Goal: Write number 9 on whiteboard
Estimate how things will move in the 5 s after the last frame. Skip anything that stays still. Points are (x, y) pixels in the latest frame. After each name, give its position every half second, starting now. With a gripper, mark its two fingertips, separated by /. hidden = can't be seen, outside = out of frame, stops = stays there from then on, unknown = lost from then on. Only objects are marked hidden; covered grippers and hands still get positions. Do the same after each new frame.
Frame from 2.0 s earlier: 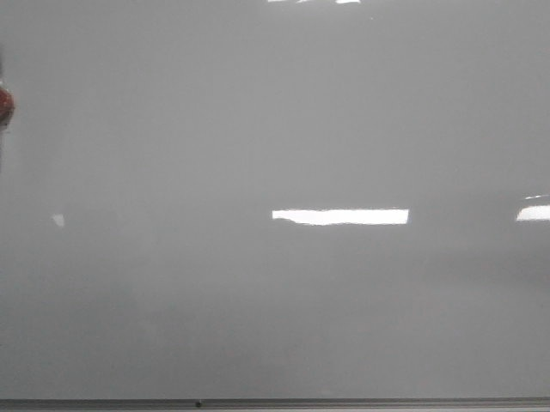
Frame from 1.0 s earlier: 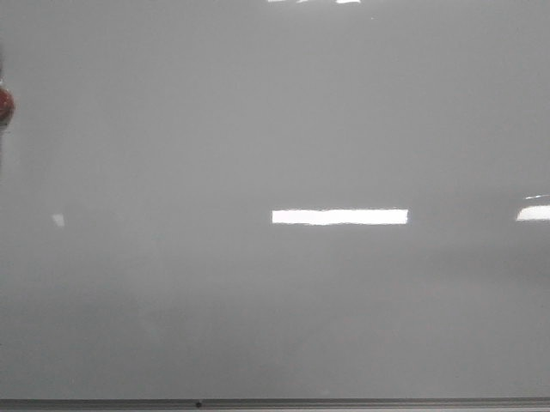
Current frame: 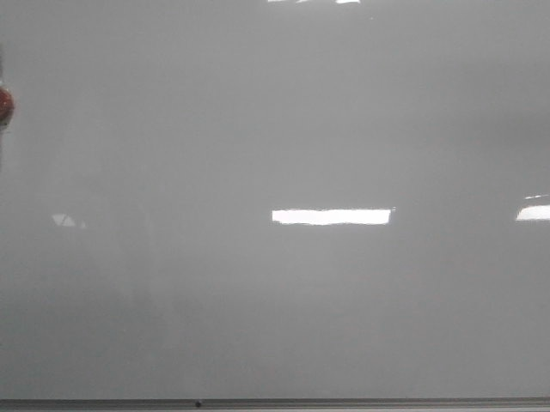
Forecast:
whiteboard marker with red magnet: (2, 107) (2, 107) (2, 107) (2, 107) (2, 107) (2, 107) (2, 107) hidden hidden (102, 72) (227, 146)
left gripper: outside outside outside outside outside (3, 120)/(0, 73) (9, 135)/(16, 91) (4, 112)/(9, 89) (23, 110)/(20, 77) (72, 145)/(69, 103) (163, 234)/(175, 202)

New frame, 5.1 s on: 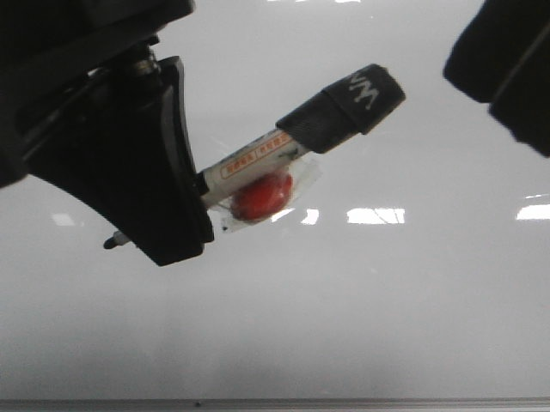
whiteboard marker with red magnet: (256, 163) (256, 163) (258, 164) (410, 142) (447, 67) (418, 16) (398, 23) (363, 86) (394, 94) (398, 106) (392, 120)
left gripper: (184, 254)/(199, 225) (184, 253)/(199, 225) (184, 254)/(200, 225) (95, 128)/(112, 69) outside outside outside outside outside outside outside
right gripper: (509, 129)/(457, 84) (322, 163)/(309, 105) (318, 155)/(306, 116) (468, 123)/(451, 90) (514, 63)/(500, 32) (472, 18)/(462, 2) (434, 24)/(425, 8) (396, 95)/(389, 76) (428, 116)/(421, 93) (454, 132)/(444, 100) (477, 148)/(463, 103)

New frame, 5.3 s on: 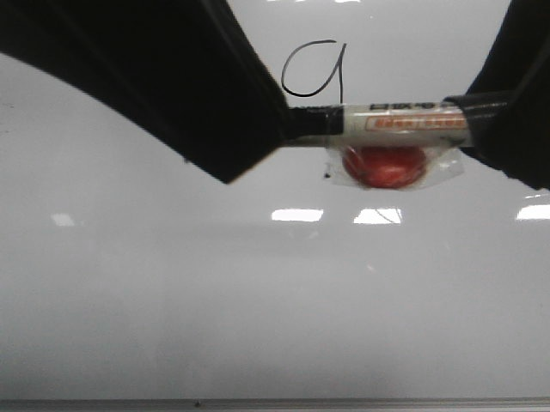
whiteboard marker with red magnet: (388, 129) (387, 126) (349, 130) (102, 1) hidden hidden hidden hidden hidden hidden hidden
left gripper: (249, 165)/(266, 120) (315, 184)/(330, 148) (283, 185)/(300, 150) (51, 18)/(20, 13) outside outside (2, 112)/(4, 92) outside outside outside outside
right gripper: (492, 157)/(474, 105) (488, 155)/(472, 101) (525, 170)/(483, 95) outside outside outside outside outside outside outside outside

